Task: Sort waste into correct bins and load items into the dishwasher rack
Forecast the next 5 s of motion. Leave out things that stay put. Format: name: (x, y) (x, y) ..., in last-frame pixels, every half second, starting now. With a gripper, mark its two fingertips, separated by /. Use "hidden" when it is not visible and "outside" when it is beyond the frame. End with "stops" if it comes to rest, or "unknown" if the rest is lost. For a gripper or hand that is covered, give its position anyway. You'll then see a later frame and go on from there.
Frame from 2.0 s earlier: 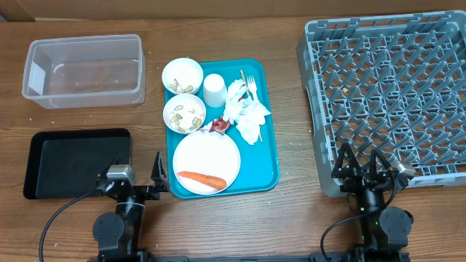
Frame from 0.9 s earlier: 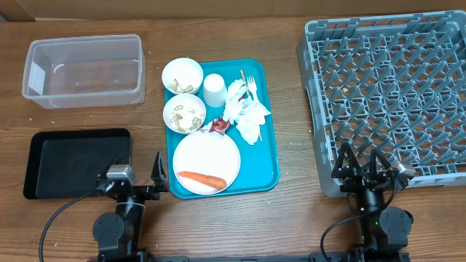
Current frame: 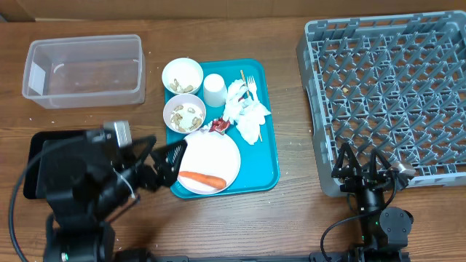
carrot: (203, 180) (203, 180) (203, 180) (203, 180) (206, 175) (208, 156) (138, 92) (74, 157) (86, 186) stops
robot's left gripper: (155, 134)/(183, 138) (167, 167)/(195, 140) (196, 183)/(216, 152) (200, 188)/(219, 159) (204, 182)/(216, 161) (206, 170)/(211, 164) (118, 76)/(122, 68) (77, 161)/(80, 153) (86, 181)/(95, 151) (180, 116)/(210, 108) (188, 117)/(208, 114)

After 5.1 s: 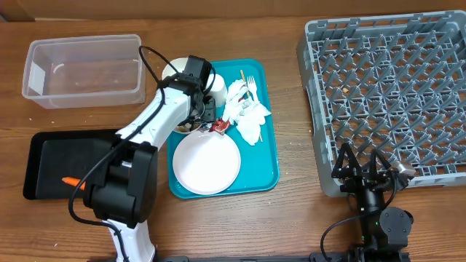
pale pink bowl: (184, 114) (180, 107) (166, 92) (63, 127) (87, 139) (98, 142) (96, 138) (103, 131) (141, 118) hidden hidden
robot's left gripper: (190, 117)/(209, 116) (202, 113)/(202, 113) (185, 87)/(185, 87) (61, 106)/(61, 106) (96, 123)/(96, 122) (90, 128)/(90, 128) (85, 129)/(85, 129) (82, 128)/(82, 128) (161, 112)/(161, 112) (201, 110)/(201, 110) (178, 88)/(210, 87)

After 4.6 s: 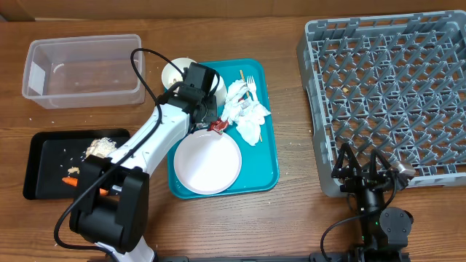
white bowl: (182, 77) (182, 77) (182, 77) (182, 77) (182, 77) (180, 78) (176, 70) (151, 60) (104, 55) (71, 108) (93, 131)
robot's left gripper: (199, 108)/(203, 108) (170, 70)/(199, 68) (174, 74)/(201, 72) (184, 71)/(209, 68) (186, 71)/(203, 66) (192, 70)/(198, 67) (193, 65)/(193, 65) (189, 41)/(189, 41) (114, 27)/(114, 27) (80, 84)/(81, 84) (89, 113)/(89, 112)

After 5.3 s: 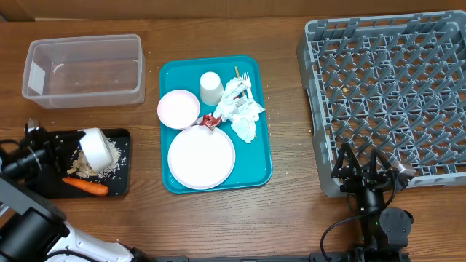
white bowl: (95, 150) (96, 141) (99, 128) (137, 75) (168, 58) hidden hidden (179, 72) (179, 72) (179, 72) hidden
robot's left gripper: (85, 134)/(85, 134) (74, 125)/(74, 125) (74, 124)/(74, 124) (138, 64)/(138, 64) (190, 42)/(191, 42) (191, 62)/(193, 62) (182, 73)/(197, 72) (76, 77)/(117, 52) (83, 110)/(118, 85) (113, 109)/(147, 84) (206, 97)/(244, 99)
robot's right gripper: (345, 144)/(374, 150) (345, 144)/(374, 150) (345, 144)/(374, 150) (345, 144)/(374, 150) (345, 144)/(374, 150) (345, 144)/(374, 150) (345, 144)/(374, 150) (345, 144)/(374, 150) (346, 142)/(373, 146) (353, 141)/(359, 152) (359, 140)/(380, 153)

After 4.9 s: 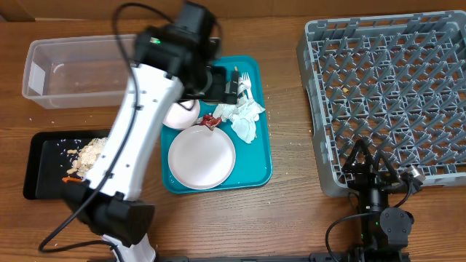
crumpled white napkin: (245, 118) (245, 118) (245, 118) (245, 119) (244, 107) (201, 70) (123, 61) (100, 86) stops
red wrapper: (211, 121) (211, 121) (211, 121) (212, 121) (216, 119) (220, 116) stops
robot's left gripper: (198, 95)/(237, 95) (217, 107)/(242, 113) (213, 106)/(237, 113) (226, 107)/(233, 109) (234, 97)/(234, 97) (198, 58)/(198, 58) (93, 48)/(95, 46) (99, 68)/(128, 48) (202, 79)/(238, 83) (210, 99)/(232, 103) (221, 114)/(242, 122)

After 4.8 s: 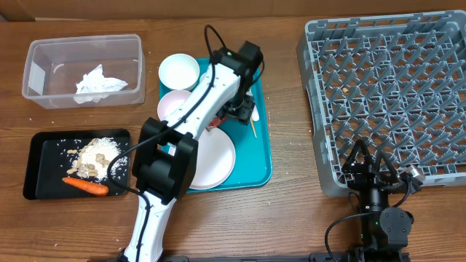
red wrapper: (220, 116) (221, 116) (214, 102) (201, 89) (166, 82) (152, 79) stops
robot's left gripper: (220, 113)/(241, 120) (223, 113)/(235, 118) (229, 119)/(229, 119) (198, 63)/(198, 63) (76, 50)/(93, 38) (111, 45)/(132, 34) (172, 57)/(201, 33) (153, 69)/(169, 37) (149, 76)/(168, 47) (153, 75)/(165, 46) (156, 75)/(165, 51)

